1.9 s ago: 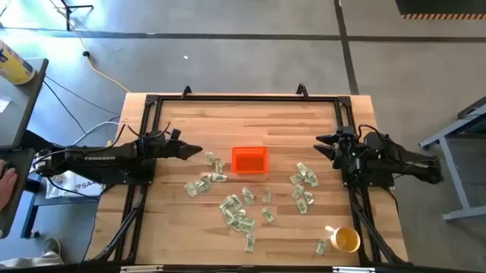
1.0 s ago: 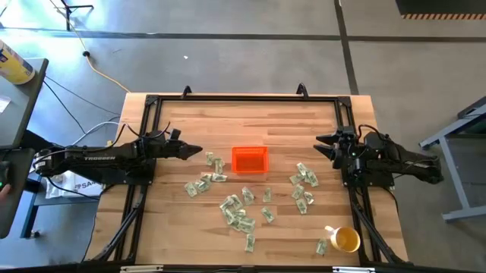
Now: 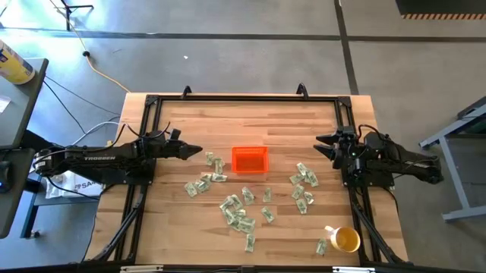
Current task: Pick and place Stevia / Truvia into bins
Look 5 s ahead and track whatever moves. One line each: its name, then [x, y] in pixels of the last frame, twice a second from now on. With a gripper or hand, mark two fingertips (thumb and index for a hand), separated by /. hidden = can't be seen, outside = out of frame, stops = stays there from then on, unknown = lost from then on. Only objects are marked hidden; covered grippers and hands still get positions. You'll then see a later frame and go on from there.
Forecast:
human hand: outside outside [0, 189]/[10, 174] [0, 184]/[8, 168] [0, 180]/[5, 162] [0, 175]/[3, 156] stops

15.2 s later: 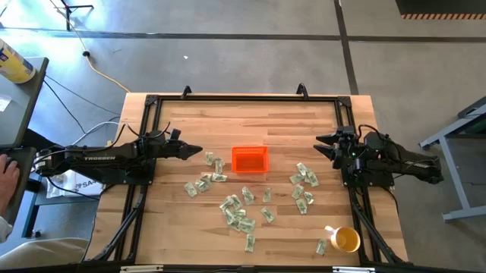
human hand: [0, 175]/[4, 155] [0, 175]/[2, 156] [0, 176]/[2, 157] [0, 177]/[2, 158] [0, 177]/[2, 157] [0, 177]/[2, 157] [0, 177]/[2, 157] [0, 180]/[5, 161] [0, 186]/[10, 168] outside outside

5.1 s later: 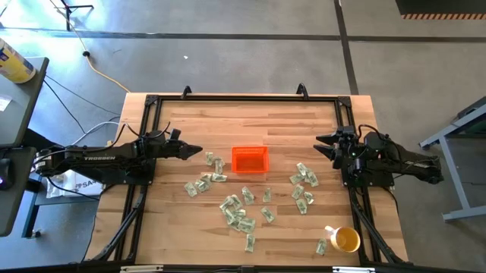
robot's left gripper: [201, 149]/[203, 150] [201, 149]/[203, 150] [203, 148]/[204, 148] [202, 142]/[203, 140] [198, 126]/[195, 124] [200, 131]/[198, 130] [202, 134]/[200, 134] [203, 137]/[202, 137] stops
robot's right gripper: [314, 146]/[315, 138] [314, 146]/[315, 138] [314, 146]/[315, 138] [318, 130]/[322, 125] [324, 120]/[323, 118] [298, 157]/[304, 153] [308, 164]/[315, 158] [300, 167]/[308, 162] [300, 168]/[307, 164] [295, 153]/[295, 153] [258, 151]/[258, 151]

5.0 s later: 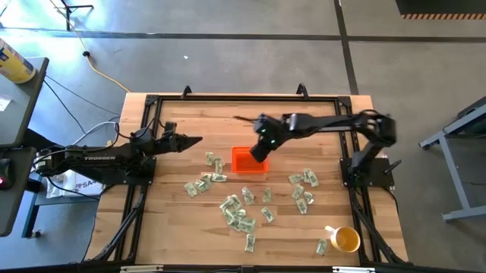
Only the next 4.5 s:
green sweetener packet: [210, 159] [210, 159] [210, 159] [210, 159] [210, 159] hidden hidden hidden hidden [245, 162]
robot's left gripper: [203, 139]/[202, 140] [203, 152]/[204, 152] [195, 143]/[201, 146] [200, 152]/[207, 152] [202, 149]/[209, 151] [204, 156]/[211, 158] [207, 159]/[208, 159] [231, 137]/[232, 137] [241, 153]/[245, 156] [216, 149]/[223, 160]
robot's right gripper: [258, 151]/[258, 151] [249, 150]/[256, 143] [269, 146]/[278, 132] [285, 136]/[296, 126] [286, 135]/[298, 125] [288, 136]/[300, 126] [289, 136]/[300, 126] [298, 118]/[312, 109] [301, 125]/[314, 114] [294, 137]/[304, 126]

